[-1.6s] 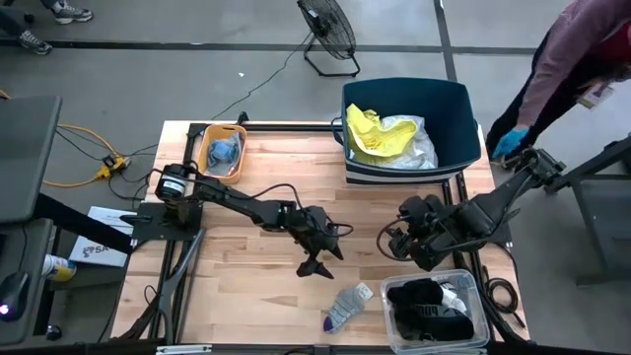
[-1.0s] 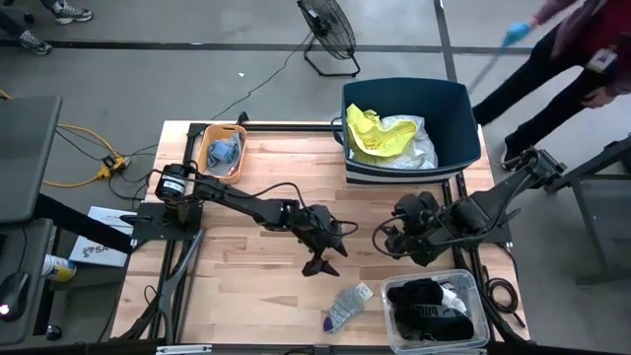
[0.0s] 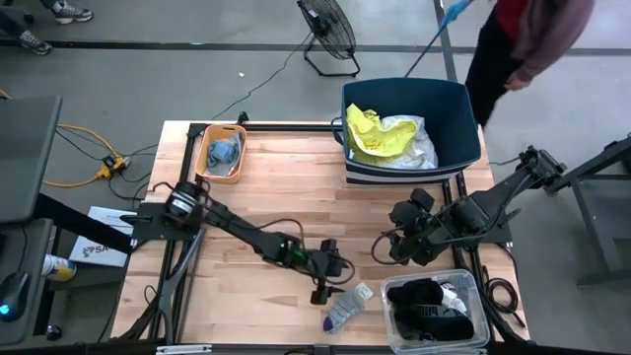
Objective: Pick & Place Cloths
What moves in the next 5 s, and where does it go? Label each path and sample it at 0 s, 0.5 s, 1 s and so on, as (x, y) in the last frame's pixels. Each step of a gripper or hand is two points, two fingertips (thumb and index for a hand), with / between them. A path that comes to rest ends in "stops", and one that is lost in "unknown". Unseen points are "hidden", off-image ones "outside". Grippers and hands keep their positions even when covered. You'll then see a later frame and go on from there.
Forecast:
grey sock with purple toe: (346, 308) (346, 308) (346, 308) (346, 308) (345, 308) (333, 288) (307, 248) (280, 202) (260, 177) (239, 161) (224, 151)
long-handled pale yellow duster: (408, 74) (359, 62) (310, 50) (252, 41) (216, 53) (152, 43) (75, 55) (50, 126) (55, 202) (74, 190) (70, 157)
hand (blue glove) on the left: (445, 18)/(443, 27) outside outside outside outside outside outside (31, 49)/(27, 56) outside outside (42, 109)/(43, 116)
hand (bare) on the right: (508, 81)/(505, 88) (439, 76)/(439, 82) (370, 71)/(373, 77) (308, 61)/(312, 67) (260, 78)/(265, 83) (175, 78)/(180, 84) (158, 80)/(165, 85) (102, 59)/(111, 63) (121, 62)/(130, 64) (115, 64)/(123, 67) (107, 68)/(115, 72)
robot's left gripper: (347, 267)/(343, 290) (347, 276)/(343, 298) (346, 283)/(344, 298) (349, 285)/(348, 294) (346, 295)/(346, 295) (333, 277)/(333, 277) (310, 240)/(310, 240) (279, 197)/(279, 197) (261, 169)/(261, 169) (247, 144)/(247, 144) (230, 135)/(230, 135)

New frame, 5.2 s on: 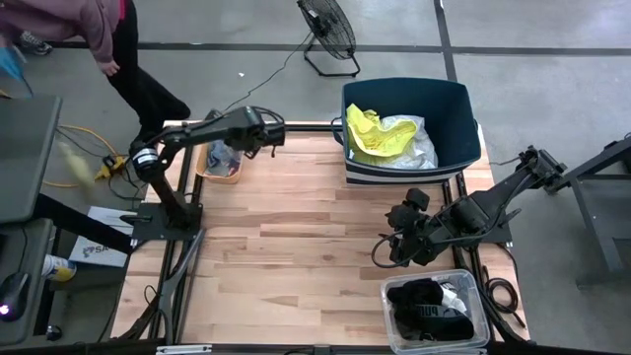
long-handled pale yellow duster: (55, 132) (85, 100) (98, 109) (106, 129) (115, 149) (117, 156) (117, 160) (88, 96) (24, 61) hidden hidden
hand (blue glove) on the left: (21, 73)/(20, 81) (39, 48)/(40, 55) (58, 54)/(58, 62) (77, 68)/(75, 76) (96, 81)/(92, 90) (100, 85)/(96, 93) (100, 86)/(97, 94) (78, 41)/(76, 48) outside outside outside
hand (bare) on the right: (103, 71)/(110, 76) (107, 67)/(115, 72) (129, 67)/(136, 73) (154, 69)/(161, 75) (179, 71)/(185, 77) (182, 71)/(188, 77) (178, 72)/(184, 78) (143, 73)/(150, 77) (67, 73)/(75, 78) (32, 91)/(39, 94) outside
robot's left gripper: (224, 131)/(224, 131) (205, 148)/(205, 148) (223, 156)/(223, 156) (228, 152)/(228, 152) (229, 158)/(229, 158) (226, 159)/(229, 160) (225, 147)/(237, 152) (240, 136)/(251, 141) (260, 151)/(268, 160) (285, 169)/(290, 183) (297, 196)/(297, 211)
robot's right gripper: (380, 233)/(386, 216) (380, 233)/(386, 216) (380, 233)/(385, 216) (380, 233)/(385, 216) (380, 233)/(385, 216) (380, 233)/(385, 216) (380, 233)/(385, 216) (380, 234)/(386, 216) (400, 223)/(409, 207) (400, 242)/(402, 226) (394, 233)/(391, 217)

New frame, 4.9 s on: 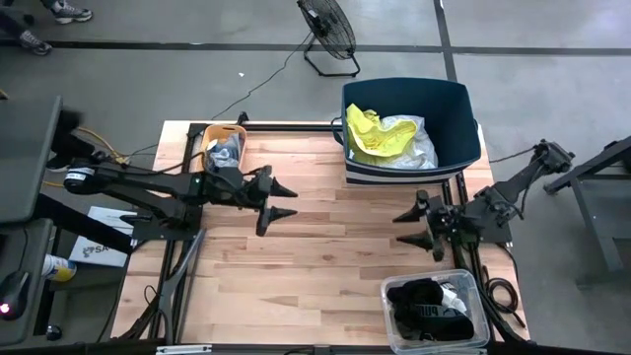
robot's left gripper: (297, 194)/(297, 210) (291, 199)/(289, 214) (273, 197)/(271, 212) (260, 195)/(258, 210) (252, 197)/(251, 212) (250, 199)/(249, 214) (250, 195)/(250, 209) (248, 197)/(248, 212) (248, 208)/(246, 224) stops
robot's right gripper: (397, 241)/(393, 225) (391, 223)/(388, 210) (389, 215)/(385, 203) (389, 215)/(385, 203) (387, 215)/(385, 204) (387, 219)/(385, 207) (392, 213)/(391, 200) stops

